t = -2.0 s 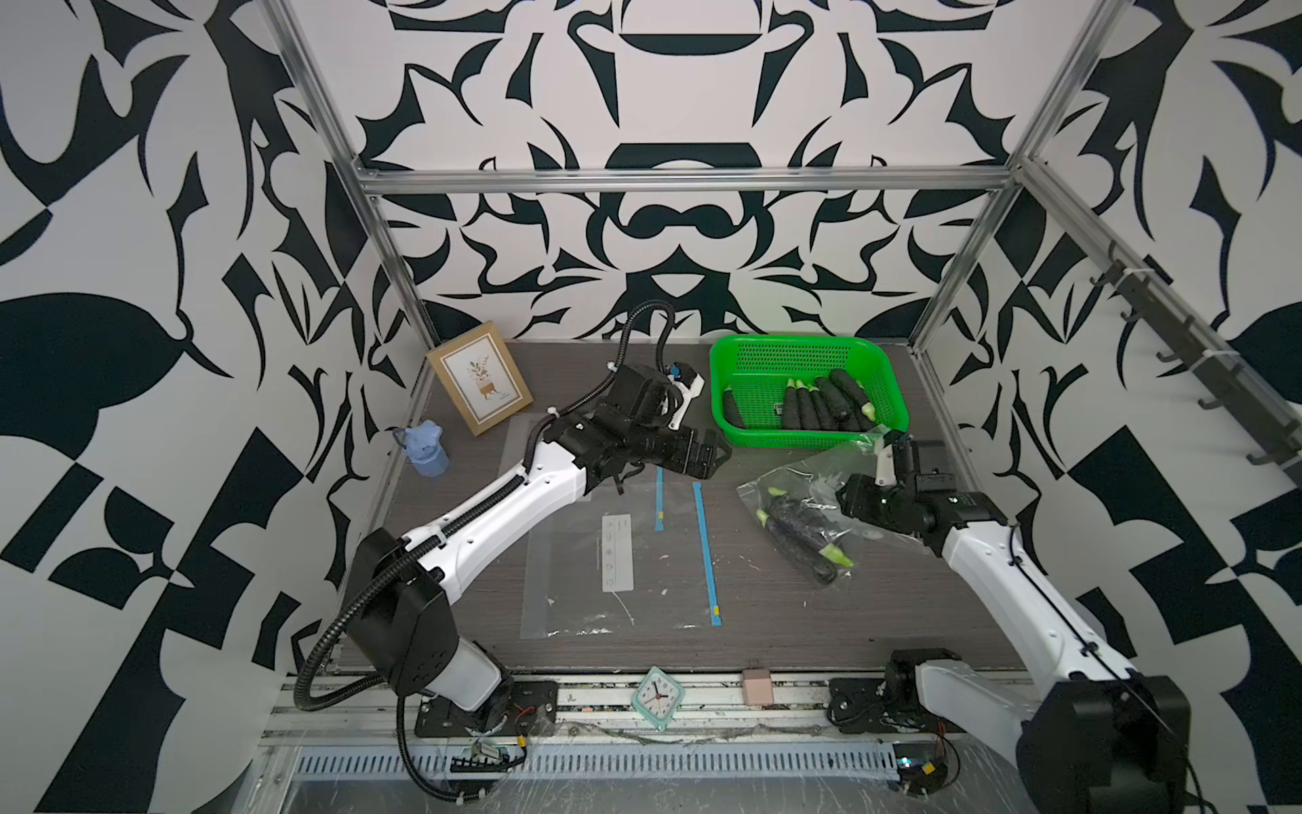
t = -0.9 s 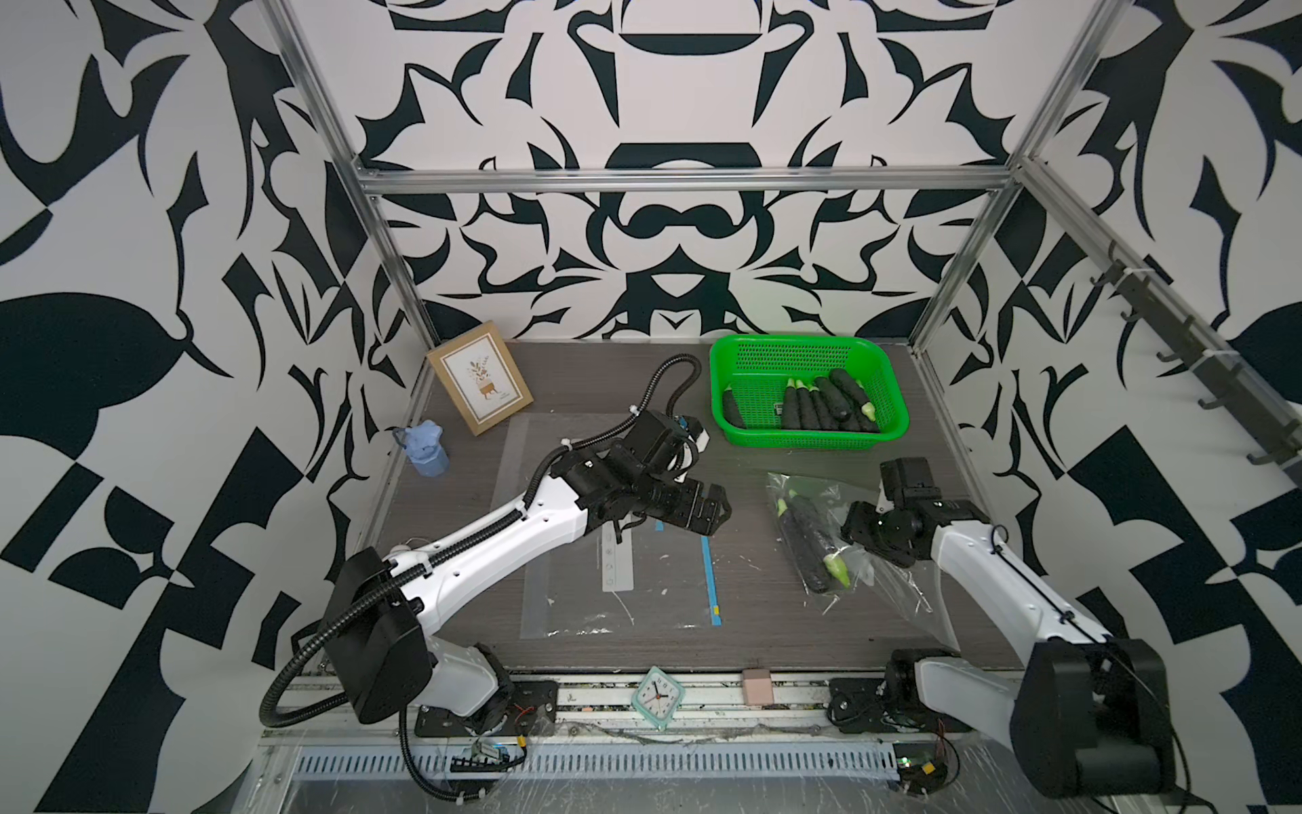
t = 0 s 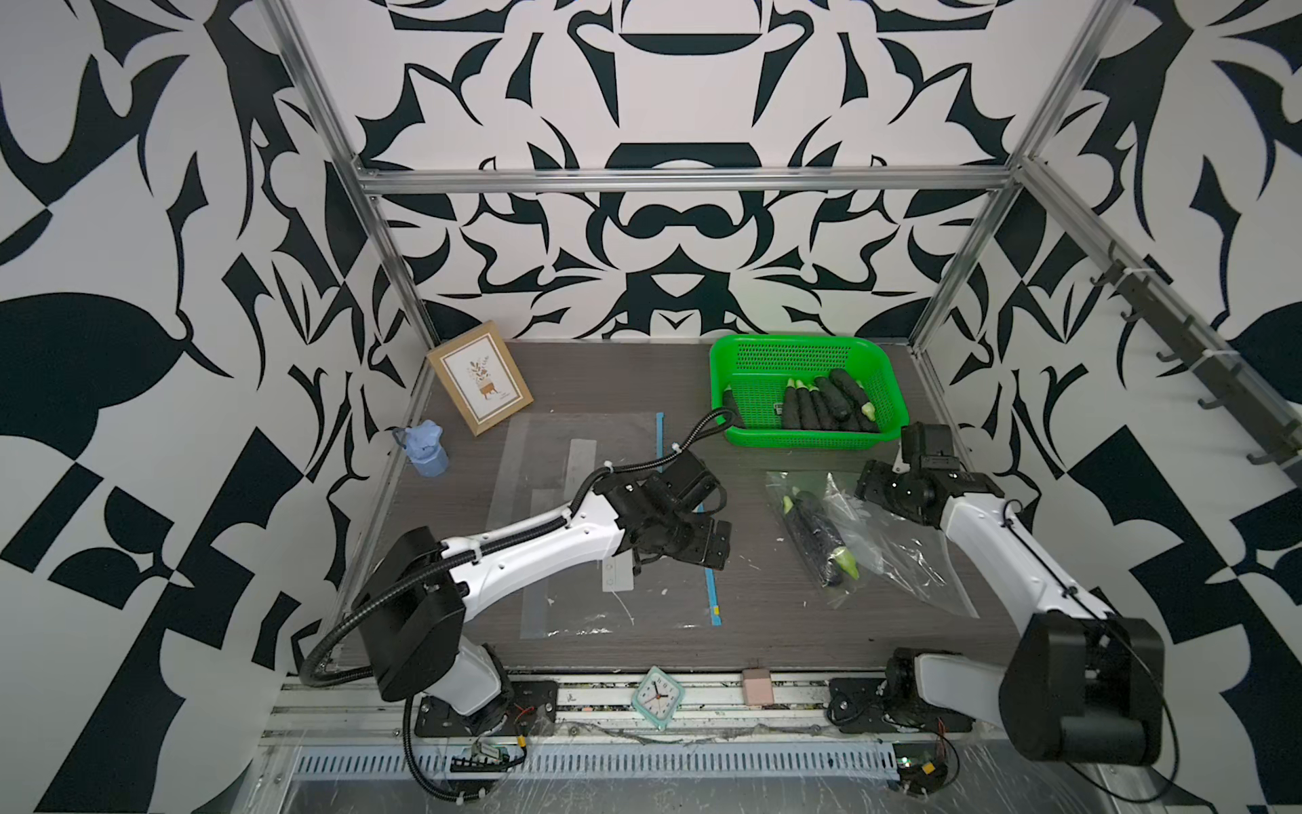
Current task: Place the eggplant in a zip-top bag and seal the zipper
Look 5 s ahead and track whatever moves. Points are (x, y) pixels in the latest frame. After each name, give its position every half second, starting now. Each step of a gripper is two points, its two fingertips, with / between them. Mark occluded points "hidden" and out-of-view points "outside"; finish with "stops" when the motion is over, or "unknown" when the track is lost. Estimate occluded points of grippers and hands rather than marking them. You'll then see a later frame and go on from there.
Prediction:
left gripper: (722, 566)/(730, 541) (716, 563)/(727, 547) (710, 559)/(724, 552) (706, 557)/(722, 555) (705, 555)/(721, 553) (704, 551)/(717, 550) stops
right gripper: (865, 472)/(856, 495) (840, 474)/(835, 496) (816, 475)/(813, 498) (802, 476)/(800, 499) stops

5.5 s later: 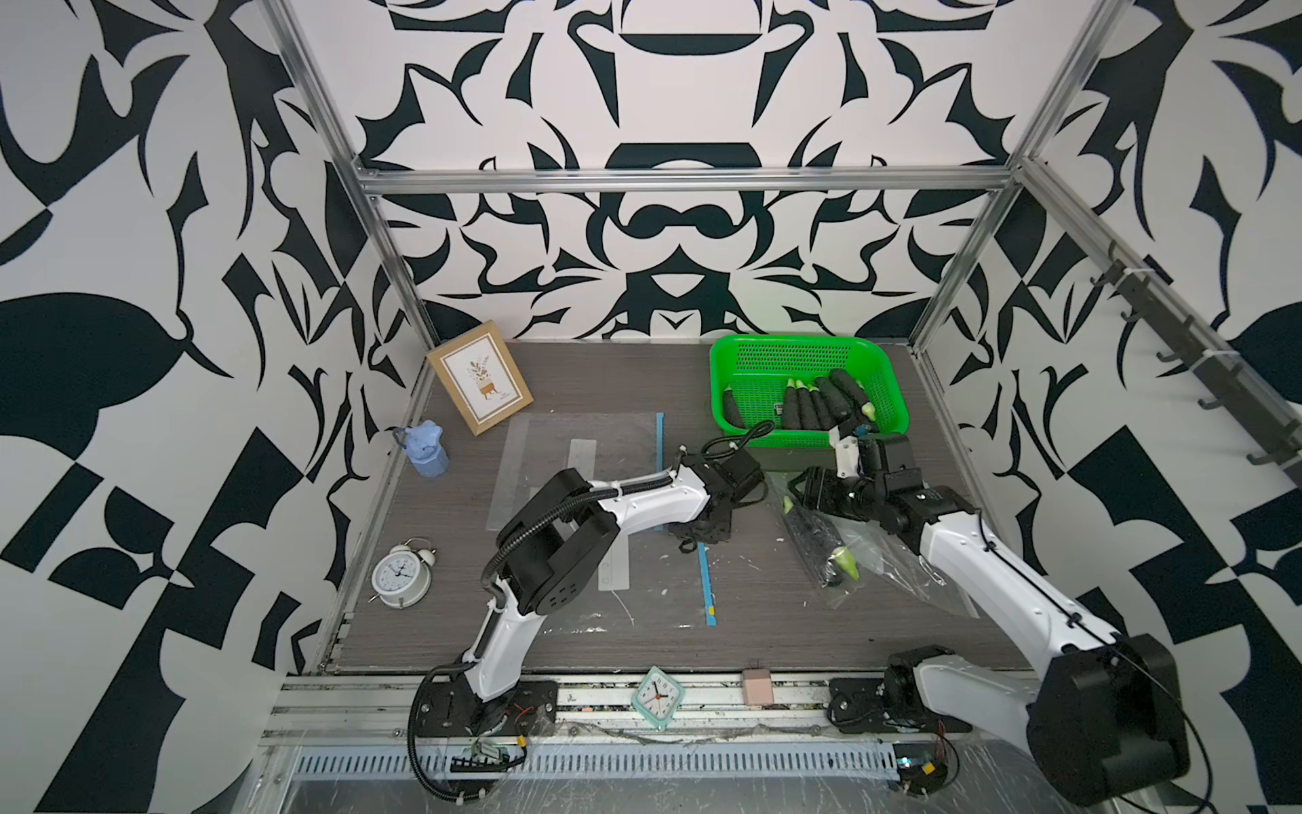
right gripper: (793, 478)/(791, 497) (793, 478)/(791, 497) (793, 478)/(791, 497) (791, 479)/(790, 497) (787, 481)/(787, 499) (787, 482)/(787, 501) (785, 483)/(786, 501) (776, 487)/(779, 505) (737, 508)/(741, 522) (705, 519)/(709, 534) (699, 513)/(703, 529)

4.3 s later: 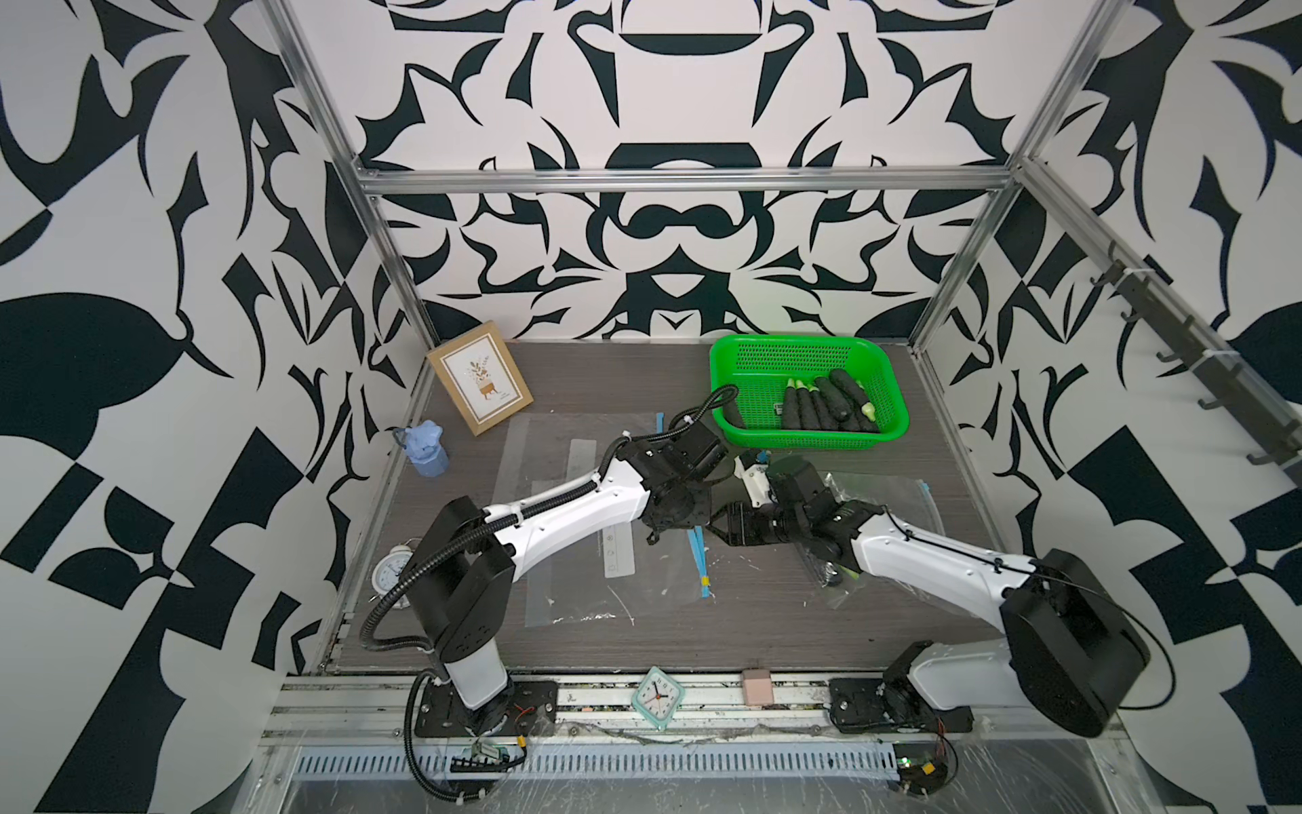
clear bag with blue zipper: (616, 547) (618, 545) (633, 530) (643, 523) (644, 521) (646, 519) (644, 517) (636, 517) (633, 512) (629, 504) (625, 502)
left gripper: (692, 527)/(698, 527) (690, 527)/(696, 527) (685, 520)/(691, 520) (683, 508)/(689, 508) (680, 504)/(686, 504) (681, 508)/(687, 508) (672, 509)/(678, 509) (661, 502)/(667, 502) (659, 497)/(665, 497) stops
right gripper: (710, 521)/(714, 535) (698, 517)/(702, 533) (698, 508)/(703, 524) (692, 502)/(698, 520) (692, 500)/(697, 513) (692, 495)/(696, 504) (700, 485)/(702, 491) (702, 481)/(704, 487) (695, 479)/(698, 488) (704, 452)/(711, 466) (743, 402)/(752, 417)

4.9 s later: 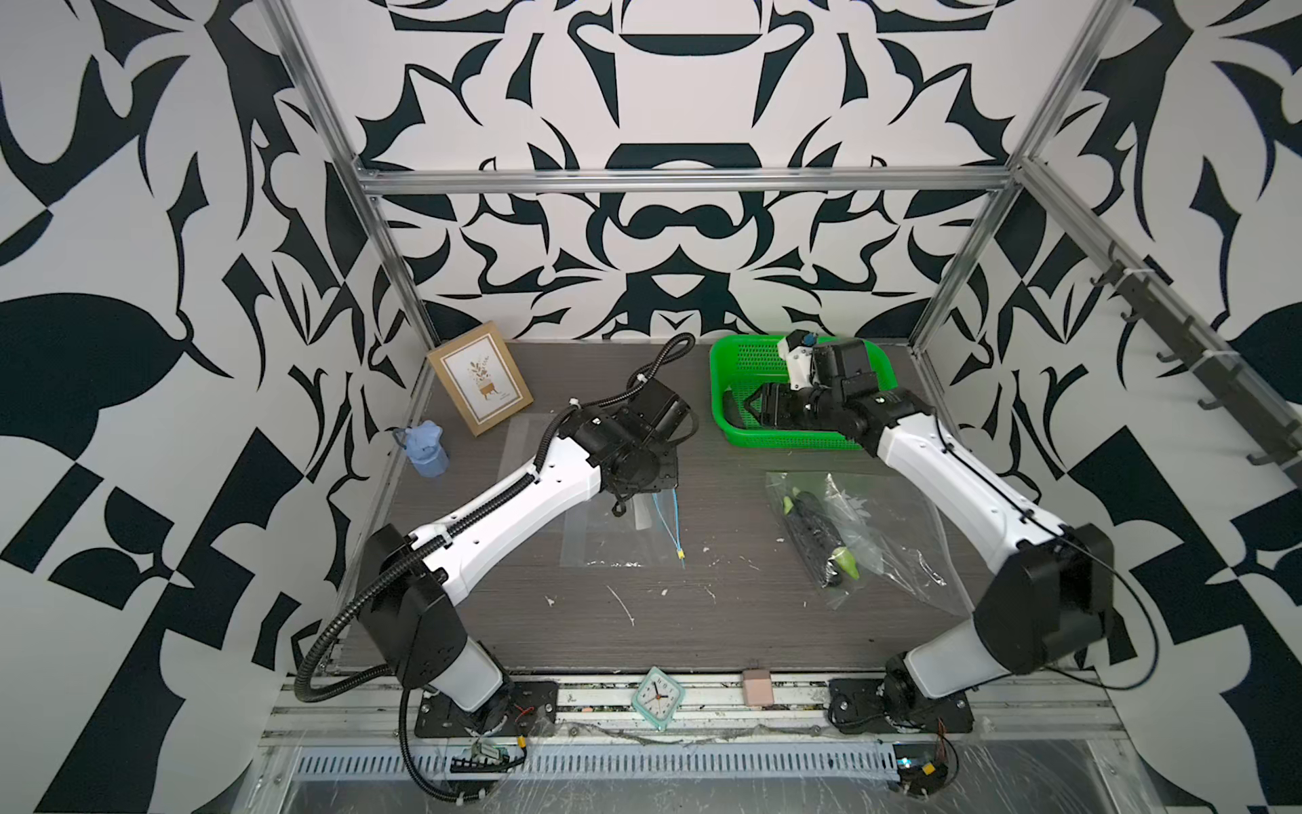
clear bag with blue zipper: (625, 503) (625, 502) (625, 501) (625, 501) (628, 500) (636, 496) (641, 490) (641, 490) (646, 492) (657, 491) (664, 487)
dark eggplant: (732, 409) (736, 409) (740, 409) (760, 390) (768, 382) (749, 400) (728, 464) (710, 495) (708, 488) (713, 470) (712, 461)
left gripper: (659, 488)/(665, 488) (660, 487)/(666, 487) (661, 486)/(667, 486) (661, 486)/(667, 486) (664, 482)/(670, 482) (668, 472)/(674, 472) (669, 460)/(675, 460) (671, 460)/(677, 460) (679, 468)/(686, 468) (693, 477)/(699, 477) (697, 475)/(703, 475)
right gripper: (745, 401)/(753, 417) (738, 407)/(751, 417) (732, 413)/(749, 417) (751, 393)/(766, 397) (760, 386)/(772, 393) (742, 407)/(751, 417) (726, 466)/(734, 476) (706, 490)/(716, 502) (702, 481)/(712, 492) (707, 457)/(715, 469) (707, 445)/(715, 458)

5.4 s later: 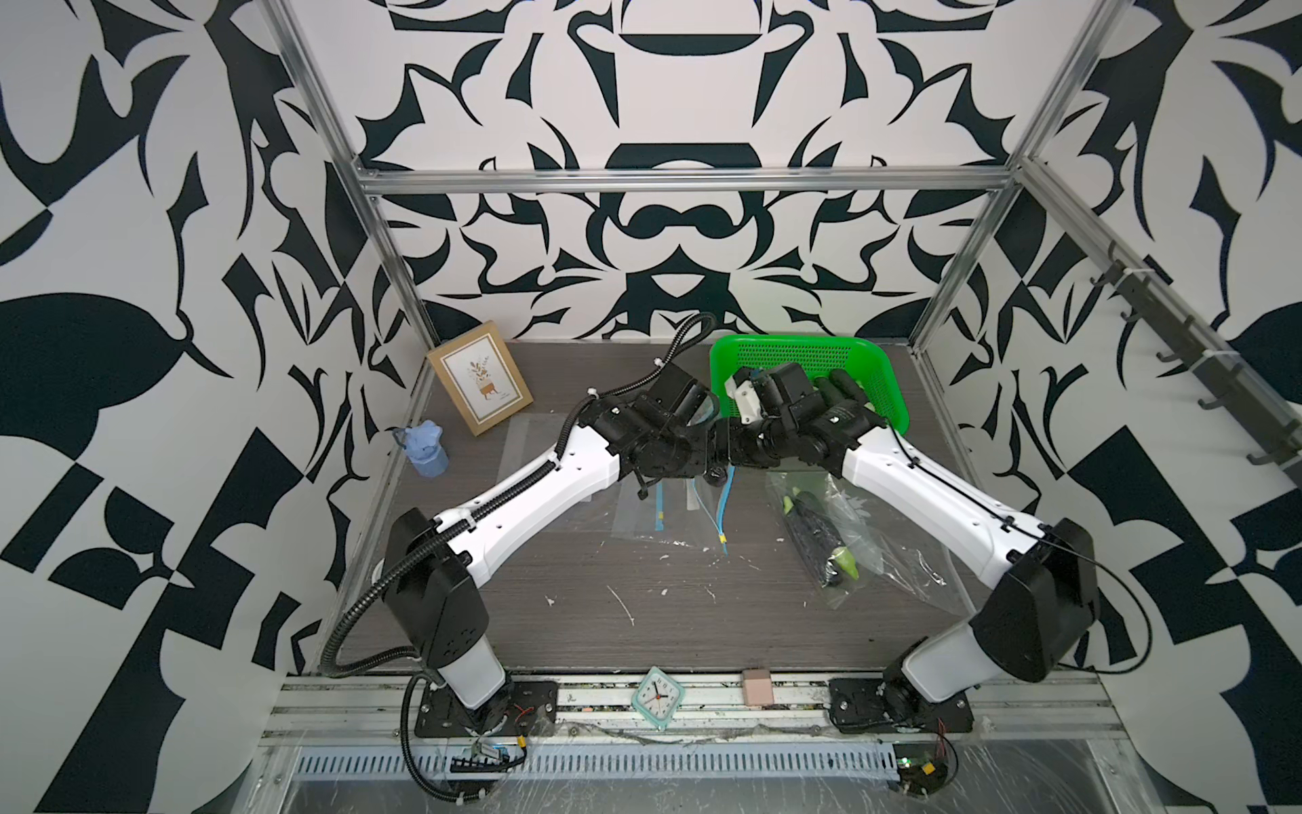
clear bag with blue zipper: (669, 484) (652, 474) (652, 476) (654, 476) (657, 476) (657, 476) (657, 476) (644, 466) (627, 459) (630, 469) (645, 471)
dark eggplant: (710, 456) (709, 461) (707, 472) (709, 472) (712, 472) (709, 470) (687, 473) (650, 472) (622, 473) (629, 489) (648, 493)
left gripper: (698, 472)/(704, 472) (683, 462)/(689, 462) (684, 462)/(690, 462) (684, 461)/(690, 461) (685, 460)/(691, 460) (686, 460)/(692, 460) (687, 460)/(693, 460) (669, 447)/(675, 447) (649, 437)/(655, 437) (656, 445)/(662, 445) (671, 447)/(677, 447)
right gripper: (706, 438)/(714, 452) (704, 433)/(713, 448) (700, 433)/(708, 450) (709, 445)/(718, 459) (739, 473)/(749, 482) (717, 491)/(726, 499) (697, 478)/(705, 486) (717, 428)/(730, 445) (751, 390)/(767, 411) (782, 389)/(800, 400) (781, 399)/(800, 404)

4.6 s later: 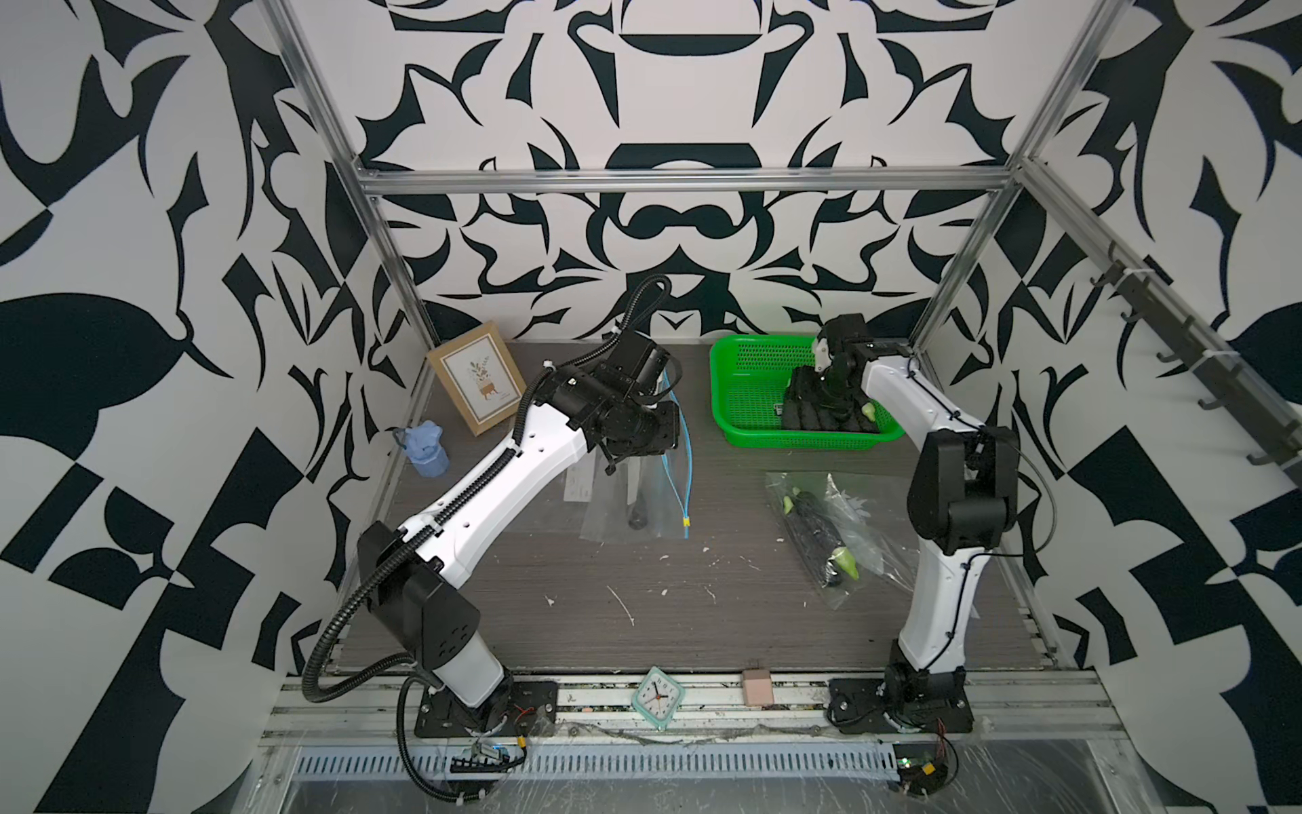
clear bag with blue zipper: (637, 474) (647, 471) (649, 470) (652, 470) (659, 469) (668, 468) (680, 470) (692, 472) (706, 473) (715, 478) (701, 473)
dark eggplant: (637, 495) (650, 493) (653, 492) (656, 491) (662, 489) (670, 489) (678, 491) (687, 493) (699, 492) stops
dark eggplant: (789, 407) (789, 407) (788, 407) (792, 384) (788, 409) (776, 452) (766, 454) (755, 456) (745, 455) (729, 477) (713, 485)
left gripper: (663, 450)/(669, 450) (673, 446)/(679, 446) (675, 446)/(681, 446) (677, 444)/(683, 444) (685, 446)/(691, 446) (696, 450)/(702, 450) (704, 457)/(710, 457) (712, 463)/(718, 463) (719, 469)/(725, 469) (724, 468)/(730, 468) (710, 451)/(716, 451)
right gripper: (785, 391)/(804, 399) (780, 401)/(798, 406) (778, 405)/(794, 409) (782, 372)/(798, 378) (775, 395)/(790, 401) (758, 434)/(773, 442) (750, 435)/(763, 444) (741, 436)/(754, 446) (733, 434)/(745, 445) (728, 420)/(739, 438) (734, 415)/(749, 436)

